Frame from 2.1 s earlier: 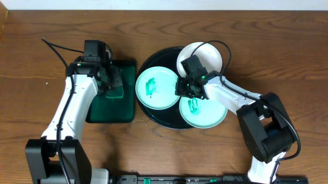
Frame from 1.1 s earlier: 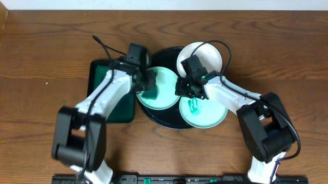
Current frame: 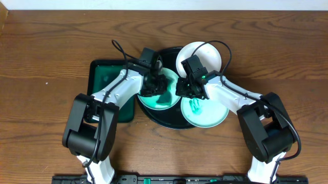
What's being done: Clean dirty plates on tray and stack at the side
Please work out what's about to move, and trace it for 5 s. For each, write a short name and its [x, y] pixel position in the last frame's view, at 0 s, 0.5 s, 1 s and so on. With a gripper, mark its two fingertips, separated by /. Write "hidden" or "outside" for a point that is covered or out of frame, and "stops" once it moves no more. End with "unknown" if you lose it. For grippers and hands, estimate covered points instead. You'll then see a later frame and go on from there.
mint green plate: [159, 89] [159, 88] [161, 88] [161, 89] [161, 89] [161, 89] [162, 87] [165, 85] [175, 80] [182, 78] [179, 82]
mint green plate: [205, 106] [205, 106] [206, 109] [206, 108] [207, 108] [207, 107] [209, 102] [211, 99] stops
green sponge: [163, 93] [148, 91] [156, 89] [158, 89] [160, 89] [153, 86] [141, 89] [131, 91] stops
robot's left gripper: [160, 90]/[161, 90] [143, 88]/[144, 88] [157, 87]/[158, 87] [177, 88]/[177, 88] [165, 89]/[166, 89] [154, 77]/[155, 77] [133, 82]/[134, 82] [129, 84]/[130, 84] stops
robot's right gripper: [180, 91]/[180, 91] [180, 92]/[180, 92] [182, 92]/[182, 92] [182, 92]/[182, 92] [183, 92]/[183, 92] [182, 92]/[182, 92] [182, 87]/[182, 87] [187, 77]/[187, 77] [197, 65]/[197, 65] [199, 64]/[199, 64] [189, 66]/[189, 66]

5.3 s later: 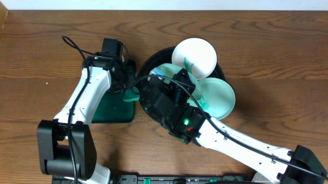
mint green plate: [177, 84] [173, 86] [170, 88] [174, 91] [174, 94] [183, 86] [244, 55] [285, 70] [283, 78] stops
robot's right gripper: [184, 71]/[184, 71] [186, 70]/[186, 70] [181, 78]/[181, 78] [184, 79]/[184, 79] [183, 83]/[183, 83] [193, 76]/[193, 76] [279, 63]/[279, 63] [305, 87]/[305, 87] [292, 79]/[300, 89] [248, 84]/[261, 89] [230, 101]/[241, 106]

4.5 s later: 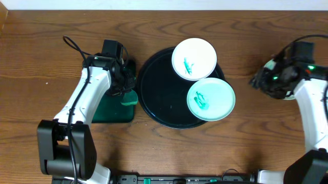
mint green plate: [211, 99] [211, 99] [206, 99] [200, 98] [194, 99] [187, 99] [183, 100] [183, 100] [180, 99] stops
green sponge: [130, 97] [130, 97] [130, 97] [136, 97] [150, 98] [165, 99] [184, 101] [188, 105] [176, 103] [167, 99] [173, 98]
robot's left gripper: [127, 89]/[128, 89] [127, 89]/[128, 89] [127, 89]/[128, 88] [127, 89]/[128, 88] [147, 86]/[148, 86] [171, 93]/[172, 93] [190, 97]/[190, 97] [194, 103]/[195, 103] [171, 102]/[172, 101] [160, 95]/[161, 94] [174, 92]/[175, 92]
robot's right gripper: [248, 84]/[261, 89] [230, 101]/[241, 106] [227, 104]/[228, 104] [212, 103]/[212, 103] [204, 103]/[204, 103] [204, 102]/[204, 102] [204, 102]/[204, 102] [204, 102]/[204, 102] [200, 105]/[200, 105] stops

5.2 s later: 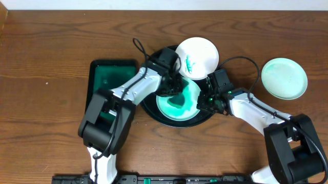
mint green plate: [179, 99] [179, 99] [180, 99] [183, 96] [190, 88] [197, 80] [201, 75] [200, 76] [195, 81] [192, 80] [190, 77]
white plate: [197, 59] [196, 58] [195, 58] [193, 58] [190, 57] [188, 57] stops
green sponge: [177, 97] [183, 102] [169, 98] [147, 92] [137, 93] [127, 94] [121, 94] stops
robot's left gripper: [180, 93]/[181, 93] [192, 101]/[193, 101] [167, 91]/[168, 91] [133, 85]/[134, 84] [117, 87]/[118, 86] stops
robot's right gripper: [200, 104]/[200, 104] [200, 105]/[200, 105] [200, 104]/[200, 104] [204, 98]/[204, 98] [216, 86]/[216, 86] [218, 72]/[218, 72] [212, 68]/[212, 68] [205, 69]/[205, 69] [202, 74]/[202, 74] [199, 75]/[199, 75] [206, 81]/[206, 81]

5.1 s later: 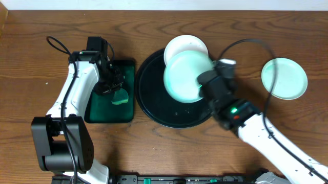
mint green plate: [190, 77] [228, 78] [266, 80] [288, 80] [284, 78] stops
white plate: [186, 56] [186, 56] [186, 56] [186, 56] [186, 56] [186, 56] [186, 56] [184, 57] [183, 62] [182, 72] [181, 83]
robot's right gripper: [215, 77]/[215, 77] [286, 86]/[286, 86] [309, 103]/[309, 103] [302, 91]/[305, 97] [269, 68]/[275, 73] [211, 60]/[225, 56] [201, 58]/[215, 53] [196, 53]/[203, 51] [200, 52]/[200, 52] [212, 61]/[212, 61] [199, 79]/[199, 79]

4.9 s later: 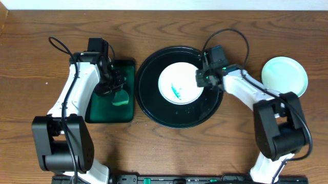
white plate: [181, 83] [180, 84] [179, 84] [178, 84] [178, 84] [175, 84] [171, 85] [172, 84] [174, 82] [175, 84] [174, 88]
green sponge: [120, 97] [147, 93] [174, 89] [189, 87] [180, 83] [165, 83] [157, 84] [160, 83] [170, 81] [179, 87] [184, 94]
round black tray: [179, 87] [179, 87] [179, 87] [179, 87] [178, 87] [176, 87] [172, 88] [174, 87] [176, 86] [176, 88] [177, 91]
dark green rectangular basin: [111, 91] [111, 91] [111, 91] [111, 91] [111, 91] [108, 91] [104, 91] stops
robot's left gripper: [118, 89]/[119, 89] [155, 81]/[156, 81] [173, 86]/[174, 85] [190, 86]/[190, 85] [175, 83]/[176, 83] [156, 83]/[157, 83] [148, 81]/[149, 81] [158, 82]/[159, 82] [174, 77]/[175, 77] [189, 87]/[190, 87] [187, 98]/[188, 97]
robot's right gripper: [201, 77]/[201, 77] [199, 79]/[199, 79] [199, 80]/[199, 80] [199, 80]/[199, 80] [198, 81]/[198, 81] [197, 81]/[197, 81] [192, 83]/[192, 83] [192, 83]/[192, 83] [196, 83]/[196, 83] stops

